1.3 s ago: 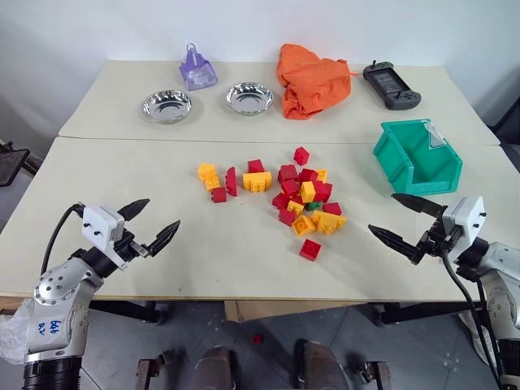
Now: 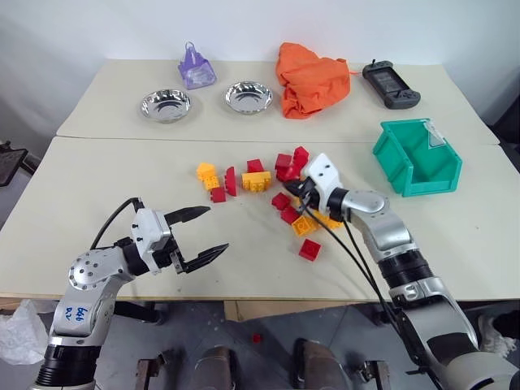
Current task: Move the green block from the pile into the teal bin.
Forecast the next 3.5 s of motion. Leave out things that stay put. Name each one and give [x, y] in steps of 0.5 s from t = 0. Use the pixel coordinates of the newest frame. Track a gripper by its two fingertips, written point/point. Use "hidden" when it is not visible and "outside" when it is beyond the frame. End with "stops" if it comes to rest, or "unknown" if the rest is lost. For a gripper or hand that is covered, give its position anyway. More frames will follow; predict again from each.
green block: hidden [306, 194] [306, 194] [306, 194] [306, 194] [310, 191] [411, 134] [413, 165]
red block: [283, 162] [266, 161] stops
red and yellow block: [297, 202] [296, 196] [292, 197] [292, 197] [292, 197] [288, 190] stops
left gripper: [210, 208]/[228, 244] [207, 206]/[227, 241] [205, 206]/[224, 239] [206, 206]/[224, 240] [209, 206]/[226, 241] [209, 207]/[227, 241] [232, 184]/[253, 218] [258, 166]/[281, 198]
right gripper: [284, 185]/[286, 182] [309, 190]/[311, 186] [318, 204]/[323, 196] [311, 206]/[323, 190] [297, 206]/[314, 181] [297, 197]/[315, 182] [390, 137]/[420, 123] [407, 143]/[435, 132]

